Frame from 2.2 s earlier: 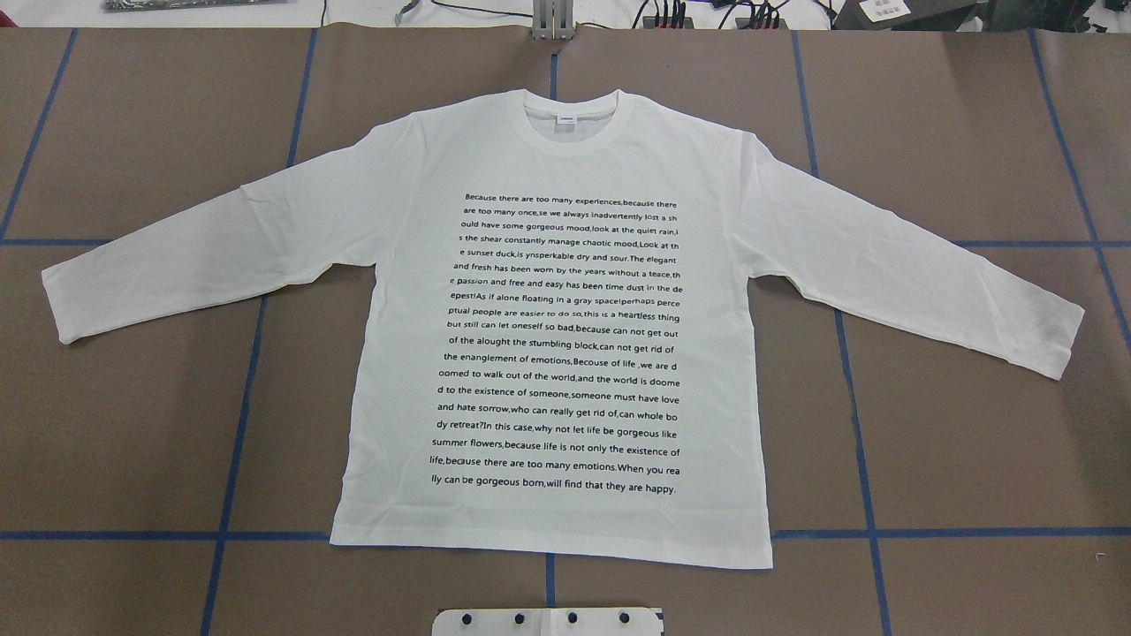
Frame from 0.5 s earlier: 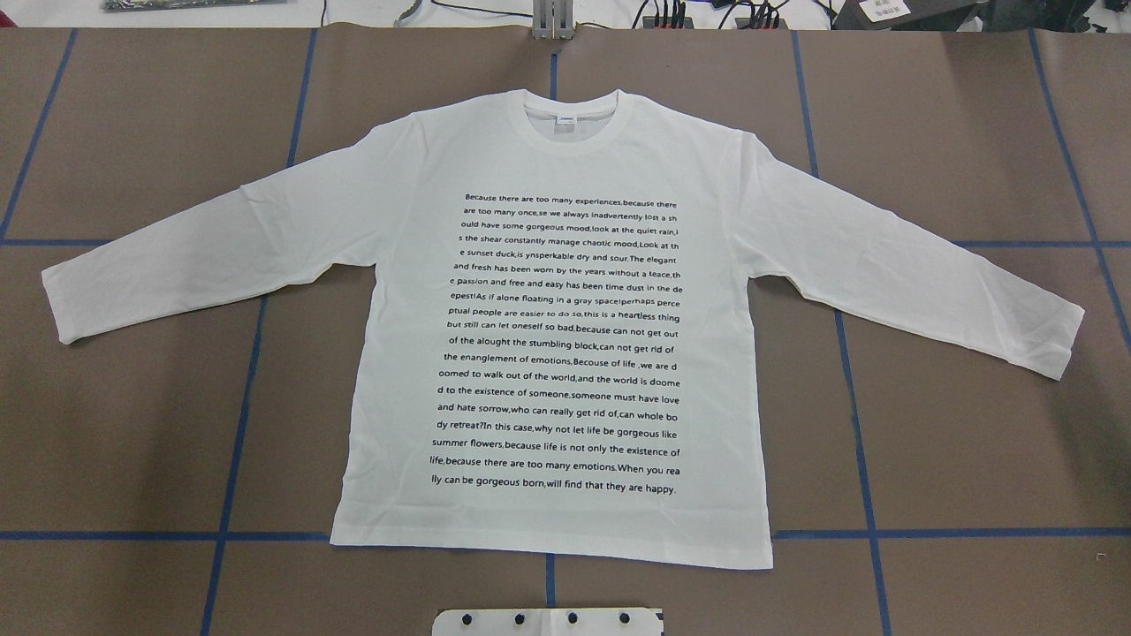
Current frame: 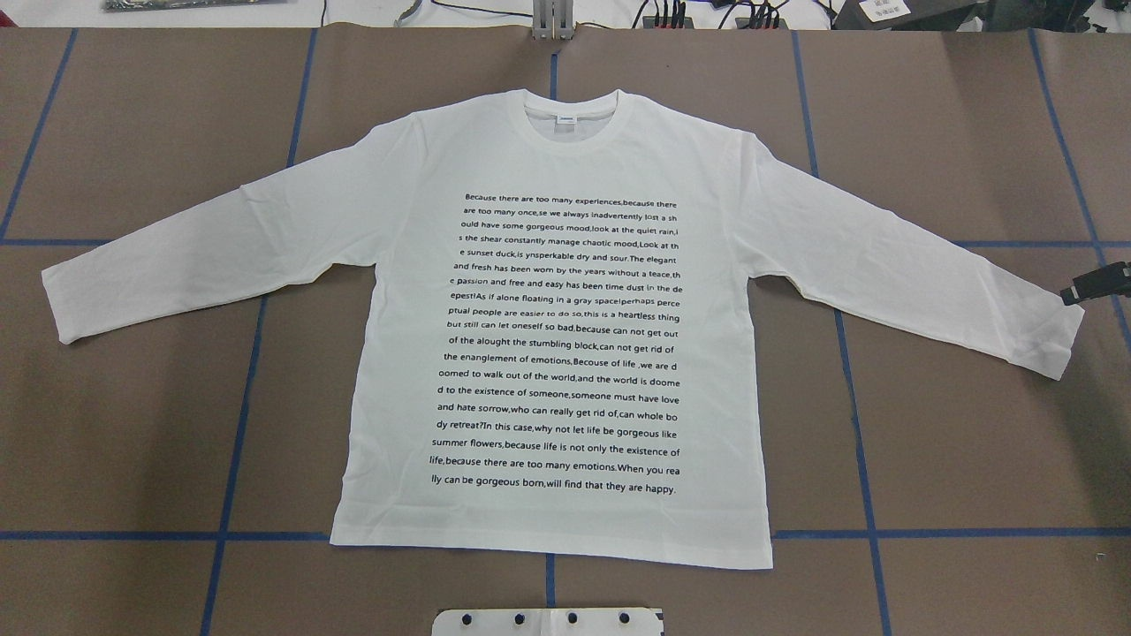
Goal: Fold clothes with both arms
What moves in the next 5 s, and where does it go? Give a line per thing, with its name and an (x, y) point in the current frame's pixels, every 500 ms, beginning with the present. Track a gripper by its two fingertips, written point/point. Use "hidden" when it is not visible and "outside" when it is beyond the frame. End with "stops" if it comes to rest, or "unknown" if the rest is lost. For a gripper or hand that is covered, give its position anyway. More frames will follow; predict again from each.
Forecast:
white printed long-sleeve shirt: (560, 313) (560, 313) (560, 313) (560, 313) (559, 313) (558, 313) (558, 313) (558, 311) (545, 312) (530, 314) (524, 316)
robot's right gripper: (1066, 298)/(1122, 290) (1035, 310)/(1091, 305) (1042, 323)/(1095, 318) (1044, 327)/(1084, 323) (1029, 325)/(1063, 321) (1039, 316)/(1042, 316) (1039, 301)/(1040, 301) (1010, 272)/(1010, 272) (879, 191)/(880, 191) (681, 100)/(682, 100) (534, 130)/(535, 130)

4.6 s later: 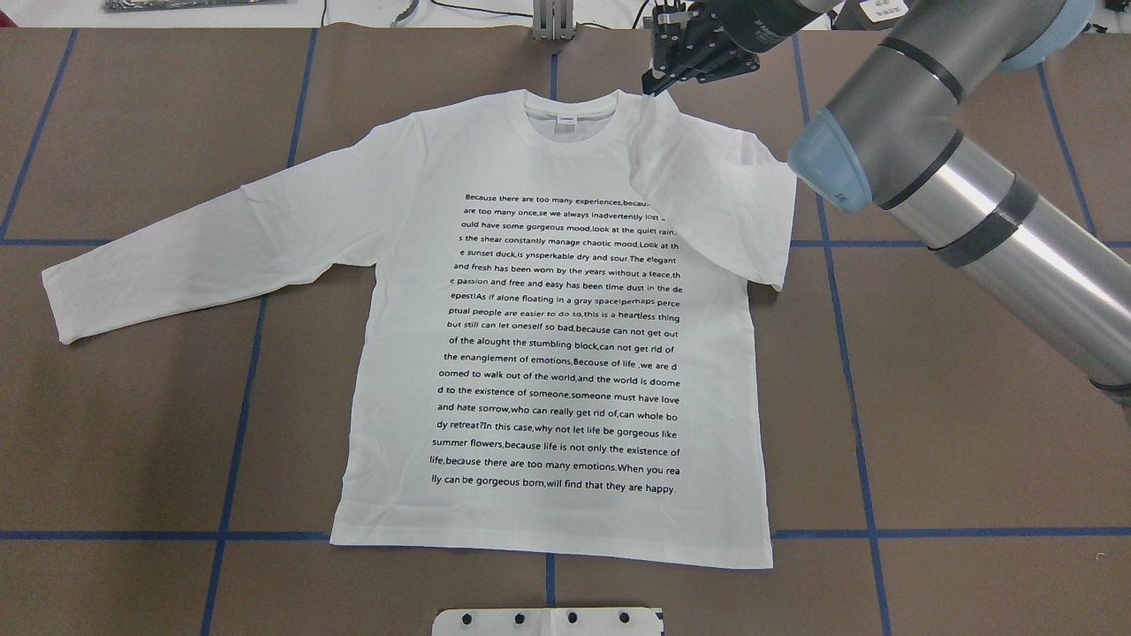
robot's right gripper: (643, 90)/(644, 91) (515, 147)/(516, 147) (484, 197)/(485, 197) (452, 226)/(453, 226) (430, 261)/(431, 261) (427, 271)/(428, 271) (407, 256)/(408, 256) (387, 281)/(400, 279) (363, 281)/(425, 274) (453, 241)/(521, 238) (608, 216)/(675, 210)

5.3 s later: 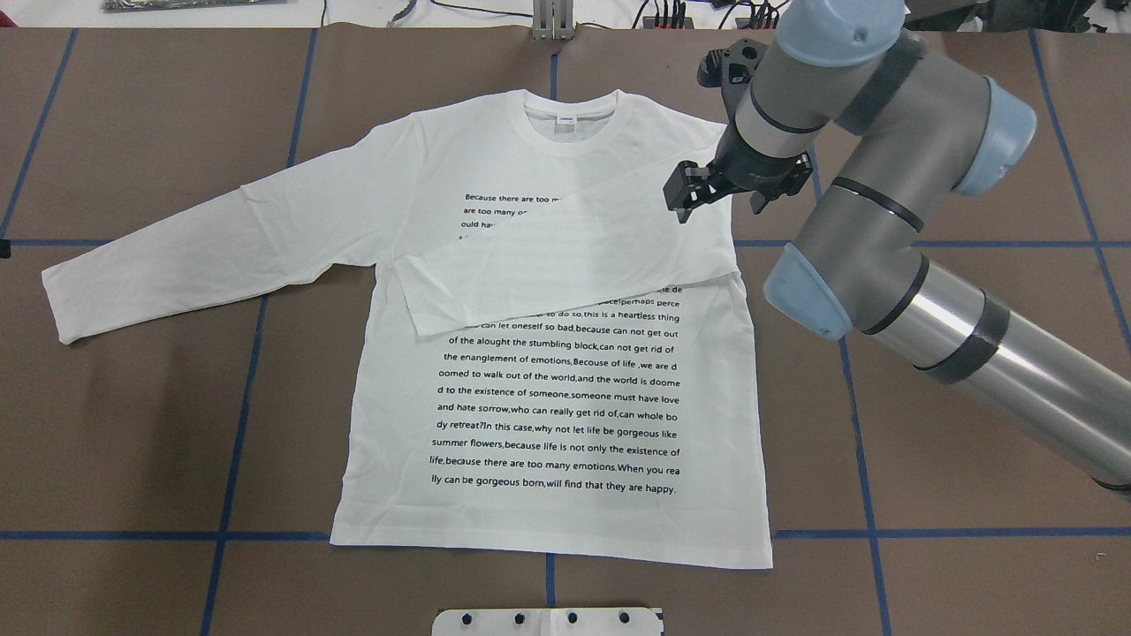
robot's left gripper: outside/(5, 250) outside/(22, 259) outside/(40, 263) (2, 277)/(67, 275) (15, 292)/(79, 291) (15, 296)/(76, 295) (19, 297)/(74, 296) (25, 300)/(76, 299) (35, 302)/(80, 302) (49, 302)/(75, 302) (71, 295)/(72, 295)
robot's right gripper: (683, 218)/(750, 209) (774, 249)/(840, 236) (788, 261)/(854, 249) stops

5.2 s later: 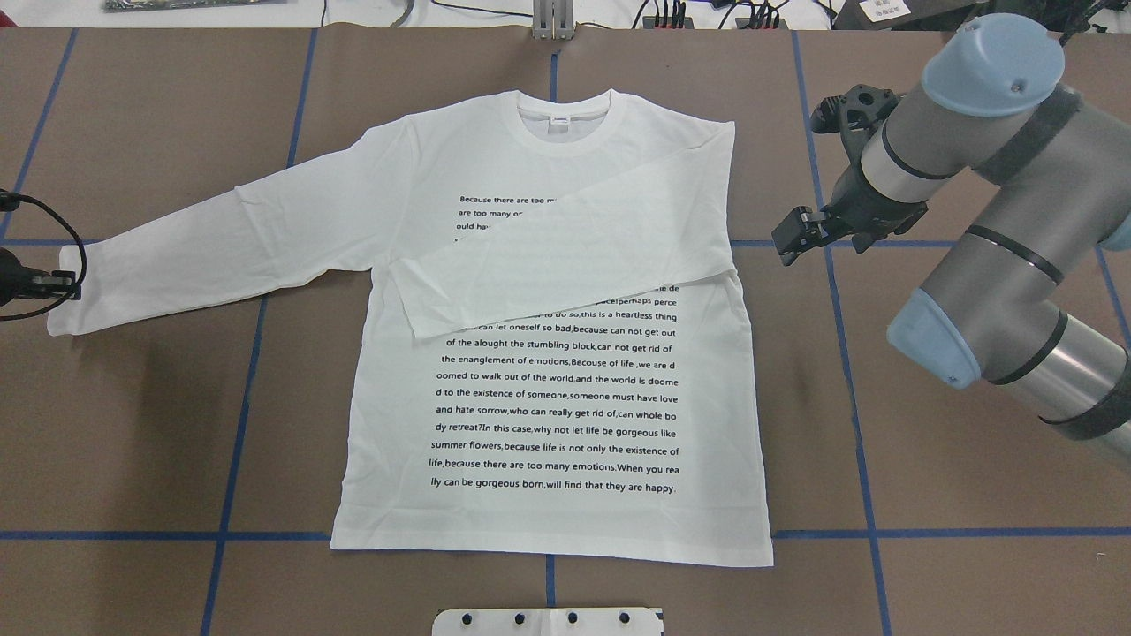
white printed long-sleeve shirt: (514, 322) (525, 323) (536, 324) (546, 326) (553, 330) stops
robot's left gripper: (77, 292)/(79, 292) (137, 252)/(139, 252) (270, 175)/(272, 175) (434, 102)/(436, 101) (521, 152)/(522, 151) (565, 180)/(567, 180) (587, 180)/(589, 179) (614, 239)/(615, 238) (636, 286)/(638, 285) (650, 309)/(652, 309) (650, 319)/(669, 314)
robot's right gripper: (786, 260)/(852, 248) (815, 277)/(882, 265) (860, 301)/(927, 287) (890, 313)/(955, 299) (894, 314)/(959, 300) (895, 314)/(960, 300) stops

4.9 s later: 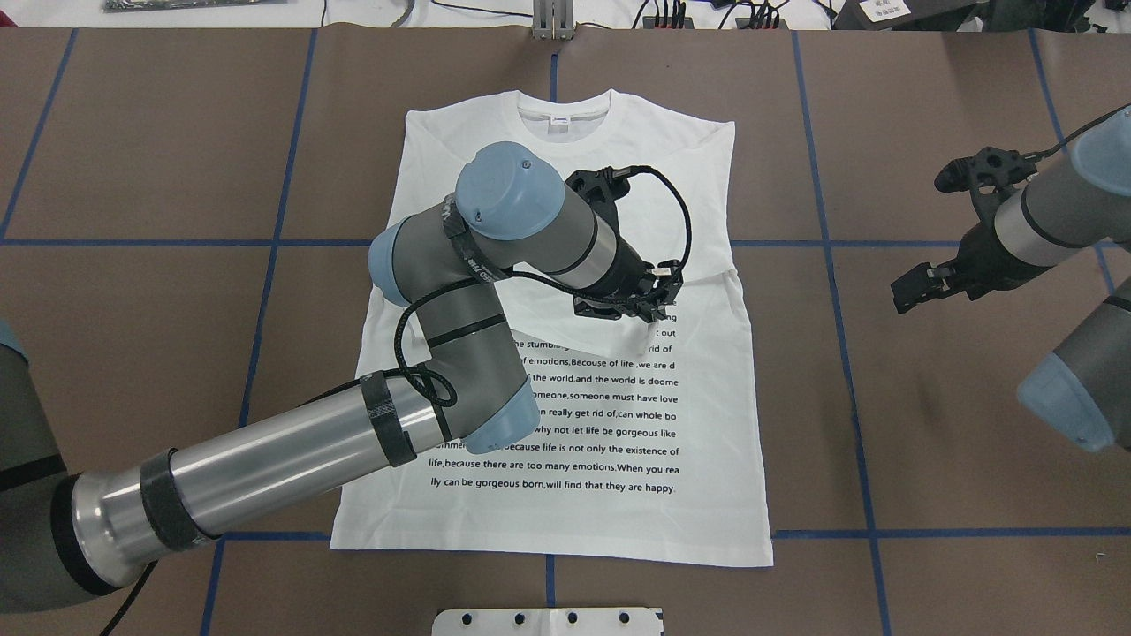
robot's left gripper: (652, 316)/(661, 314) (635, 325)/(692, 312) (576, 317)/(638, 301) (474, 316)/(539, 304) (366, 327)/(437, 323) (338, 334)/(412, 329) stops
robot's right gripper: (899, 306)/(965, 294) (895, 304)/(960, 292) (868, 296)/(934, 288) (791, 349)/(857, 348) (736, 452)/(805, 453) (717, 526)/(786, 528) (723, 532)/(786, 534) (732, 532)/(780, 534) (741, 533)/(785, 536) stops

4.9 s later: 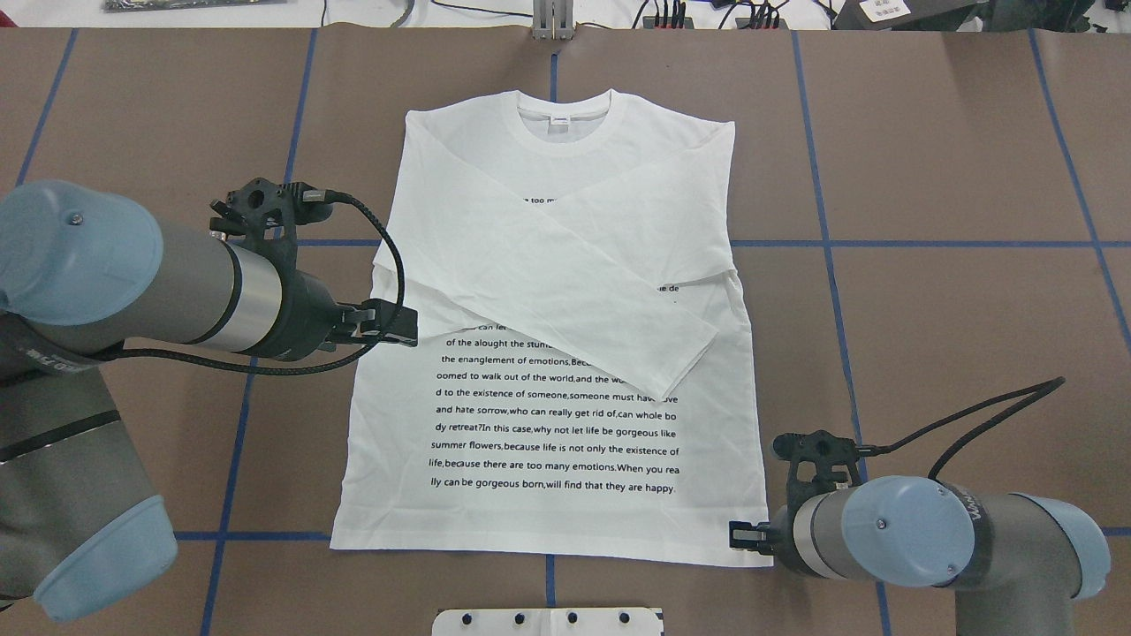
robot's left gripper: (338, 340)/(412, 337) (339, 341)/(413, 337) (339, 341)/(413, 338) (339, 404)/(412, 394) (313, 504)/(381, 490) (306, 522)/(368, 509) (310, 533)/(366, 522) (318, 546)/(369, 536) (322, 550)/(369, 542) stops
robot's right gripper: (742, 540)/(781, 543) (746, 542)/(775, 545) (756, 544)/(758, 544) (749, 540)/(751, 540) (750, 527)/(752, 527) (748, 523)/(750, 524) (752, 519)/(753, 519) (753, 516)/(755, 516) stops

